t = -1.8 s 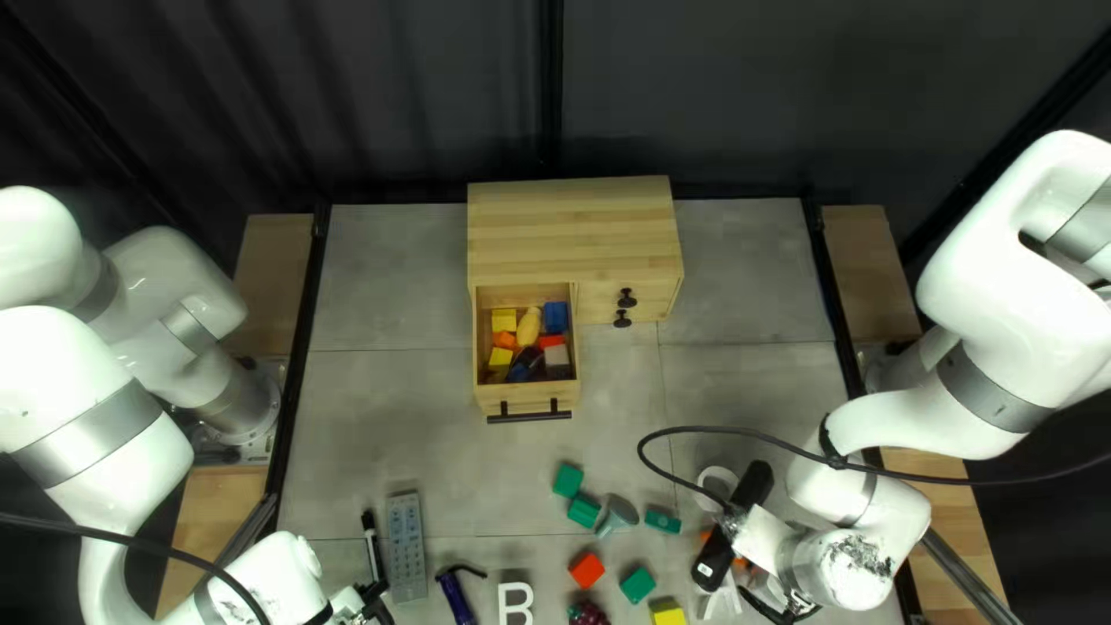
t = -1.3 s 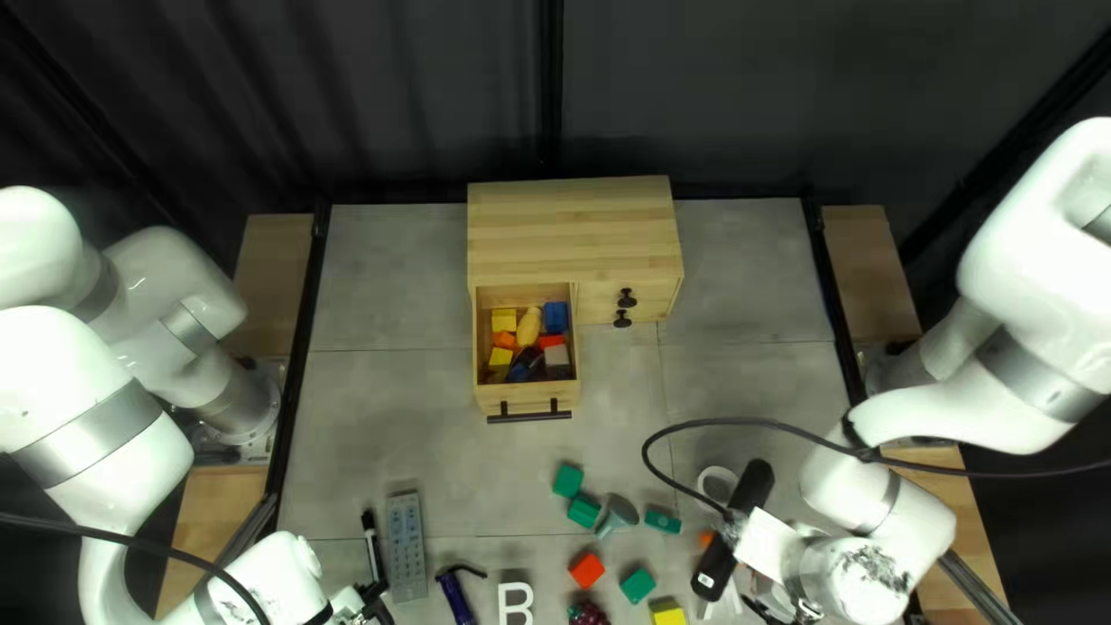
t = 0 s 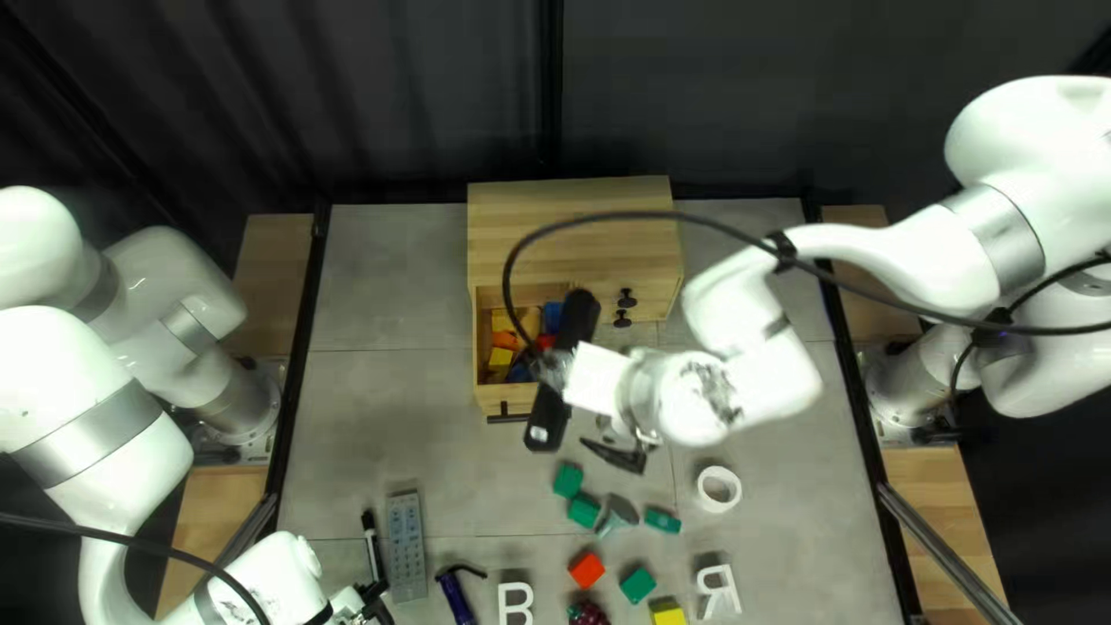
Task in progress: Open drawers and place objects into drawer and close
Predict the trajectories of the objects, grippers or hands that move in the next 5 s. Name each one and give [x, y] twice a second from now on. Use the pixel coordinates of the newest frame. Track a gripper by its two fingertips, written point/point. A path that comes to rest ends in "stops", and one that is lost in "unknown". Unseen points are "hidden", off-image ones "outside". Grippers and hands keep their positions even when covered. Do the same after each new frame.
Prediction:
right gripper: [599, 385]/[587, 411] [568, 338]/[551, 376] [606, 403]/[579, 457] [624, 470]/[588, 529] [608, 477]/[569, 536] [603, 479]/[566, 536] [599, 481]/[566, 536] [597, 483]/[567, 535] [593, 490]/[571, 529] [588, 488]/[571, 516] [559, 410]/[543, 439]

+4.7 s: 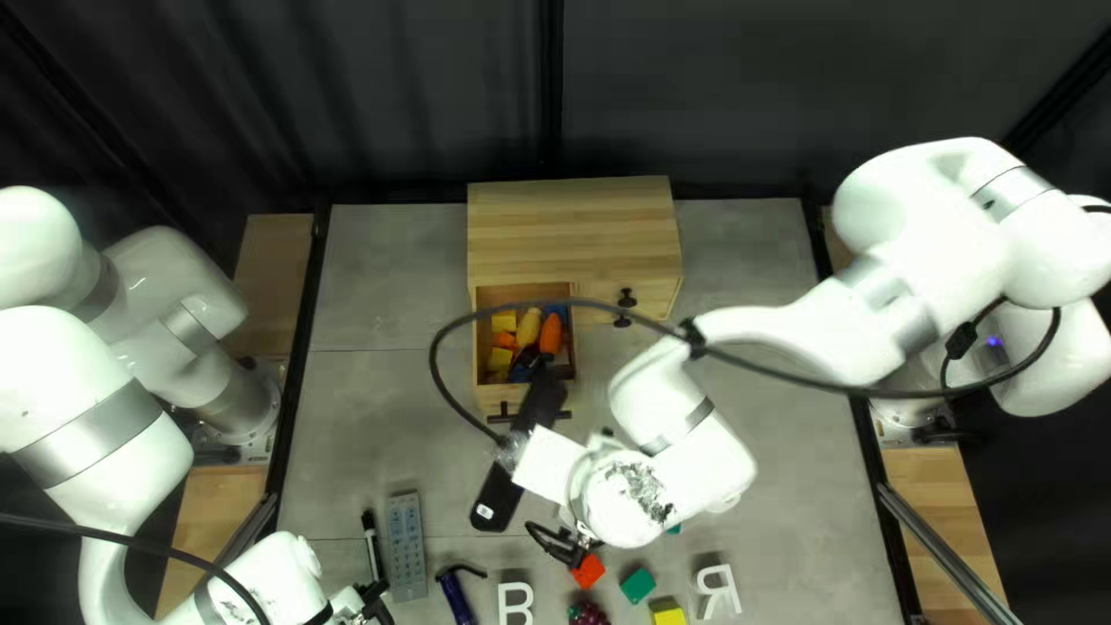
right gripper: [585, 479]/[568, 509] [539, 355]/[524, 384] [525, 310]/[507, 352] [557, 374]/[534, 426] [593, 471]/[568, 523] [592, 474]/[569, 525] [589, 468]/[568, 517] [584, 461]/[563, 509] [579, 460]/[560, 503] [576, 466]/[563, 493] [580, 437]/[566, 466]

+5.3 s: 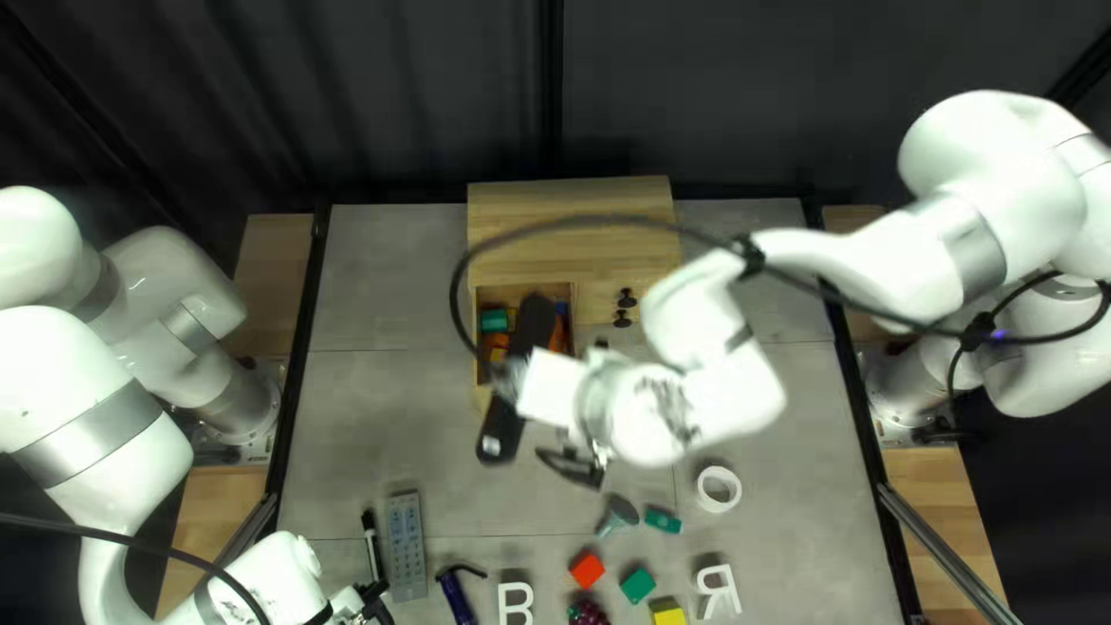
right gripper: [580, 398]/[566, 427] [551, 344]/[536, 376] [569, 369]/[545, 414] [688, 472]/[667, 524] [703, 495]/[685, 546] [687, 493]/[670, 543] [678, 494]/[662, 542] [672, 496]/[657, 542] [668, 502]/[657, 536] stops

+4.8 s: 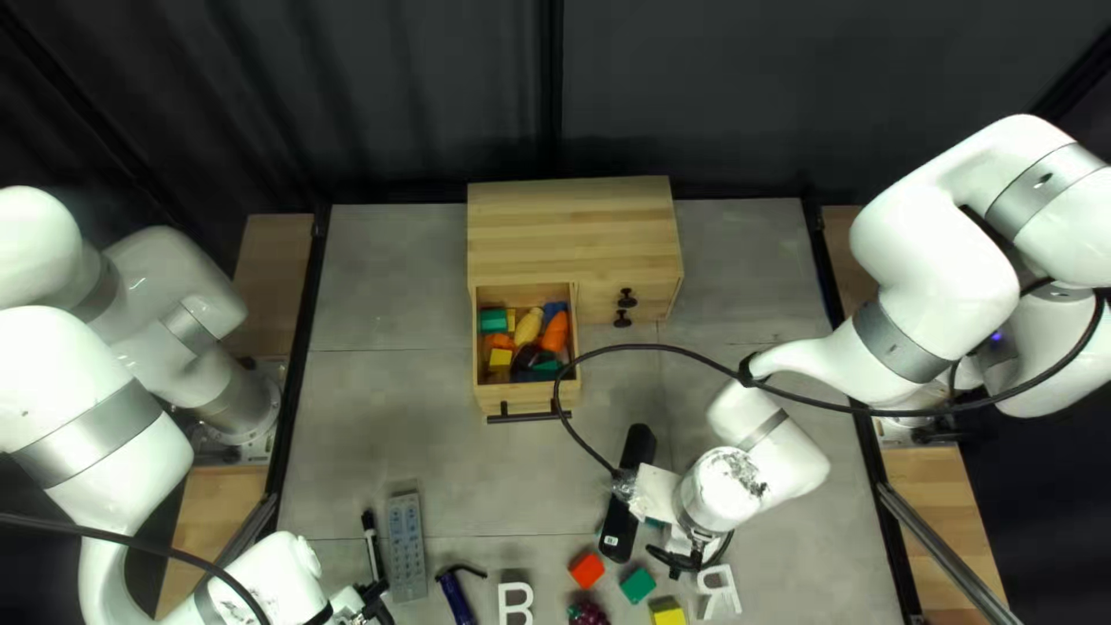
small teal rectangular block: [661, 519] [660, 519] hidden hidden hidden hidden [500, 354] stops
right gripper: [665, 509]/[658, 529] [665, 509]/[658, 529] [653, 464]/[646, 486] [580, 377]/[572, 400] [532, 343]/[522, 369] [574, 355]/[561, 402] [667, 447]/[673, 501] [648, 509]/[672, 555] [607, 546]/[643, 584] [594, 549]/[630, 587] [581, 552]/[617, 589]

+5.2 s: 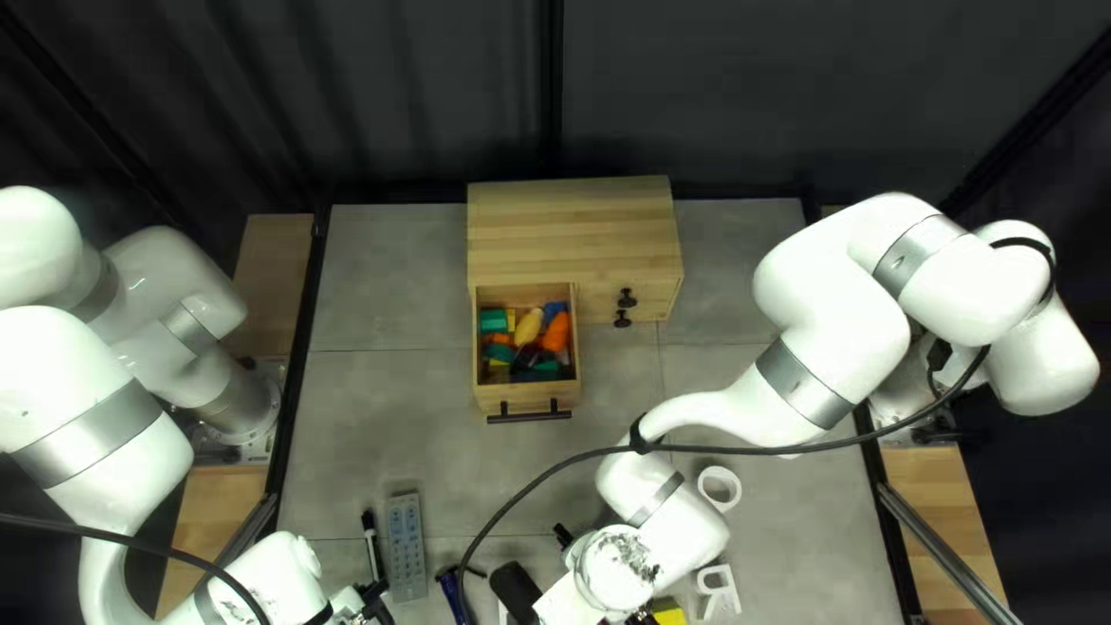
right gripper: [575, 554]/[611, 590] [571, 552]/[606, 589] [576, 558]/[598, 581] [576, 559]/[597, 580] [573, 539]/[593, 562] [572, 505]/[590, 530] [587, 415]/[592, 446] [551, 366]/[554, 400] [538, 348]/[536, 387] [596, 428]/[578, 478] [632, 467]/[637, 516]

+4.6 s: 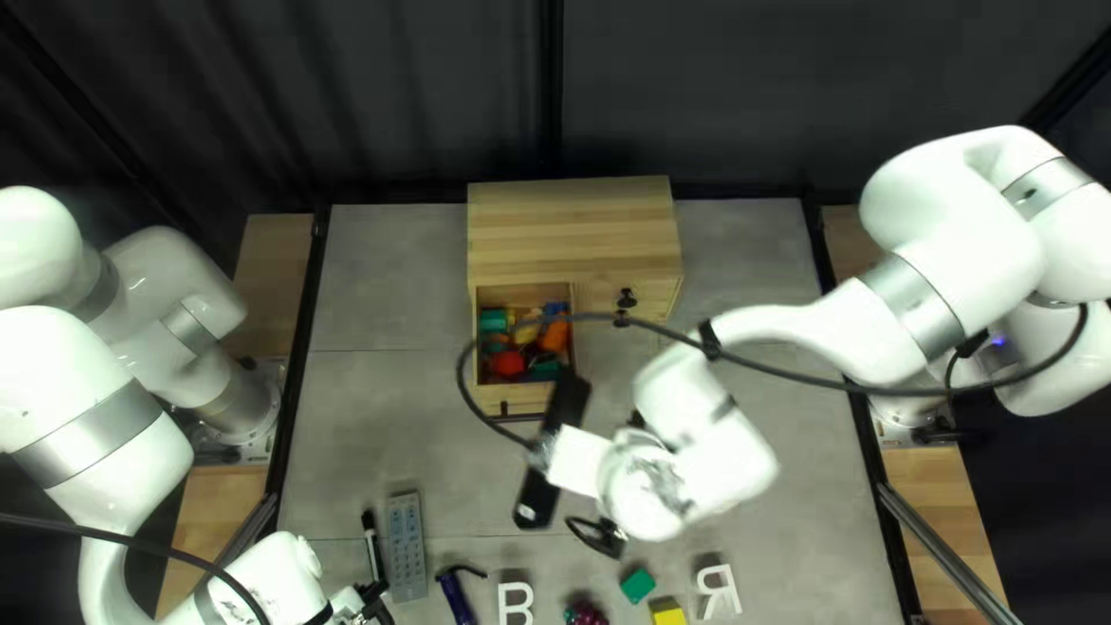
right gripper: [608, 444]/[587, 496] [638, 473]/[650, 520] [633, 487]/[666, 531] [609, 490]/[645, 532] [599, 493]/[635, 533] [603, 498]/[631, 529] [608, 503]/[627, 524] [603, 482]/[618, 501] [576, 418]/[582, 440] [550, 359]/[551, 381] [532, 324]/[531, 368]

